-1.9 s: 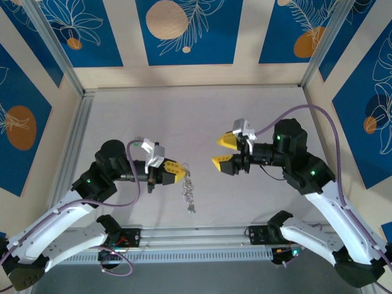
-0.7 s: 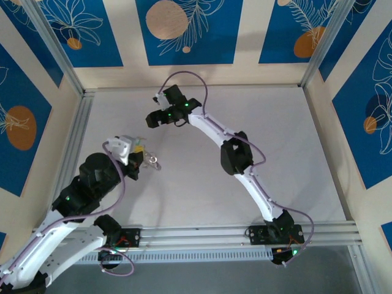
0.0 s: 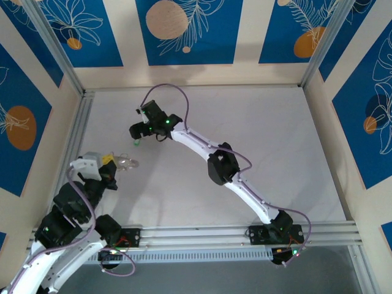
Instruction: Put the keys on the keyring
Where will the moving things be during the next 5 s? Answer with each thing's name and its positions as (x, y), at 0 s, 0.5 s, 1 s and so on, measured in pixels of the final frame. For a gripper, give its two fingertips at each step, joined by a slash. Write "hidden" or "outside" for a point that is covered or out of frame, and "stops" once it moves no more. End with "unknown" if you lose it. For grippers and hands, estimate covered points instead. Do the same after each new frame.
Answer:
metal ring plate with keyrings: (121, 163) (116, 175) (103, 177) (103, 180) (103, 176) (102, 176) (102, 178) (103, 177) (109, 176) (129, 151) (126, 135)
robot's left gripper: (112, 155)/(112, 155) (99, 157)/(99, 157) (87, 160)/(87, 160) (90, 160)/(90, 160) (87, 160)/(87, 160) (85, 161)/(85, 161) (87, 163)/(87, 163) (87, 164)/(87, 164) (91, 159)/(91, 159) (116, 136)/(116, 136) (118, 122)/(118, 122)
robot's right gripper: (134, 132)/(149, 126) (134, 134)/(149, 128) (133, 140)/(147, 134) (139, 139)/(147, 136) (144, 139)/(147, 137) (149, 140)/(149, 140) (133, 139)/(149, 135) (129, 140)/(148, 136) (132, 143)/(150, 137) (171, 136)/(190, 131) (187, 145)/(205, 138)

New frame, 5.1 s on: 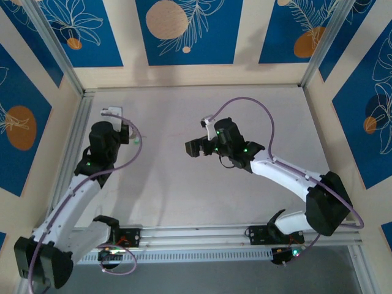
metal ring plate with keyrings: (124, 132) (127, 130) (129, 130) (129, 134) (127, 136) (130, 140) (145, 137) (155, 131) (165, 125) (172, 141) (180, 163)
key with green tag: (138, 140) (138, 140) (136, 139) (132, 137) (133, 136) hidden hidden hidden (143, 132) hidden (143, 132)
robot's left gripper: (117, 119)/(117, 119) (122, 115)/(122, 115) (123, 110)/(123, 110) (130, 111)/(130, 111) (133, 117)/(133, 117) (142, 126)/(142, 126) (172, 133)/(172, 133) (201, 148)/(201, 148) (161, 113)/(161, 113) (171, 148)/(171, 148) (183, 175)/(183, 175)
robot's right gripper: (188, 144)/(206, 136) (190, 145)/(208, 136) (197, 141)/(215, 133) (204, 137)/(223, 130) (213, 132)/(232, 126) (226, 128)/(247, 121) (238, 130)/(260, 123) (241, 132)/(264, 125) (235, 136)/(256, 130) (233, 136)/(253, 130) (229, 139)/(248, 133)

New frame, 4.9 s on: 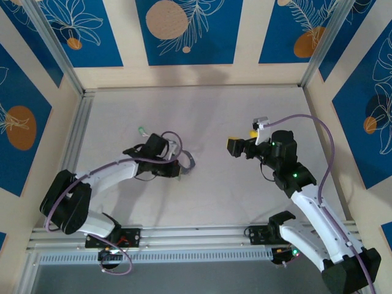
key with green tag: (143, 132) (143, 132) (143, 132) (143, 132) hidden hidden hidden (211, 179) hidden hidden hidden
robot's left gripper: (179, 172)/(179, 172) (177, 174)/(188, 177) (141, 127)/(155, 126) (140, 129)/(151, 129) (146, 133)/(148, 133) (163, 133)/(163, 133) (207, 174)/(207, 174) (205, 172)/(213, 175) (164, 162)/(172, 162) (160, 166)/(167, 166) (157, 162)/(164, 163)
robot's right gripper: (229, 138)/(249, 132) (227, 137)/(246, 132) (218, 140)/(236, 134) (218, 140)/(236, 134) (221, 139)/(239, 132) (225, 138)/(244, 132) (247, 136)/(265, 137) (241, 140)/(258, 141) (204, 177)/(216, 172) (190, 184)/(198, 180) (190, 183)/(198, 180)

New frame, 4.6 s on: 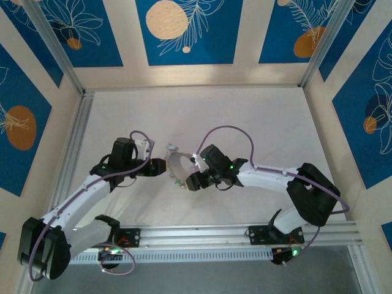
robot's right gripper: (188, 184)/(196, 180) (191, 183)/(197, 180) (188, 183)/(194, 179) (189, 185)/(196, 181) (190, 187)/(193, 184) (191, 187)/(195, 184) (188, 184)/(190, 182) (188, 186)/(191, 183) (189, 185)/(189, 185) stops

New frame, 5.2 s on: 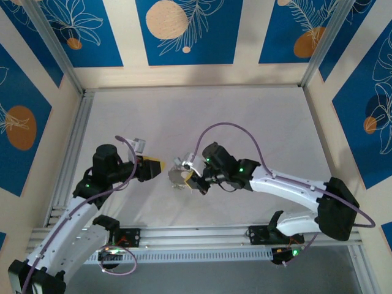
metal ring plate with keyrings: (183, 174) (188, 186) (187, 184) (185, 183) (185, 188) (185, 191) (186, 189) (184, 187) stops
robot's left gripper: (159, 160)/(164, 163) (164, 161)/(167, 165) (171, 165)/(172, 171) (178, 170)/(179, 176) (181, 171)/(182, 176) (182, 172)/(183, 177) (182, 175)/(183, 178) (183, 176)/(183, 176) stops
robot's right gripper: (186, 181)/(186, 181) (190, 176)/(190, 176) (187, 171)/(187, 171) (186, 171)/(186, 171) (184, 174)/(184, 174) (184, 175)/(184, 175) (183, 174)/(183, 174) (184, 173)/(184, 171) (190, 175)/(191, 165) (191, 182)/(190, 174) (188, 193)/(186, 187)

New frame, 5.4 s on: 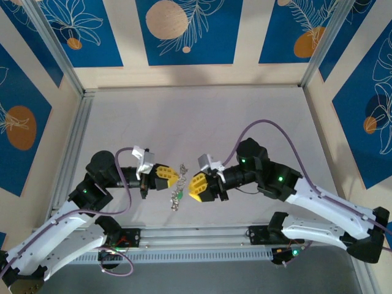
robot's left gripper: (178, 177)/(178, 177) (177, 178)/(177, 178) (177, 179)/(177, 179) (177, 179)/(177, 179) (177, 178)/(177, 178) (178, 179)/(178, 179) (178, 178)/(178, 178) (173, 168)/(173, 175) (174, 173)/(175, 177) (174, 179)/(174, 182) (176, 183)/(176, 183)
robot's right gripper: (190, 194)/(189, 189) (185, 182)/(184, 177) (183, 182)/(182, 179) (181, 181)/(181, 176) (183, 176)/(183, 168) (180, 179)/(179, 171) (179, 176)/(179, 176) (183, 174)/(183, 174) (179, 180)/(179, 180) (177, 181)/(177, 181) (178, 183)/(178, 183)

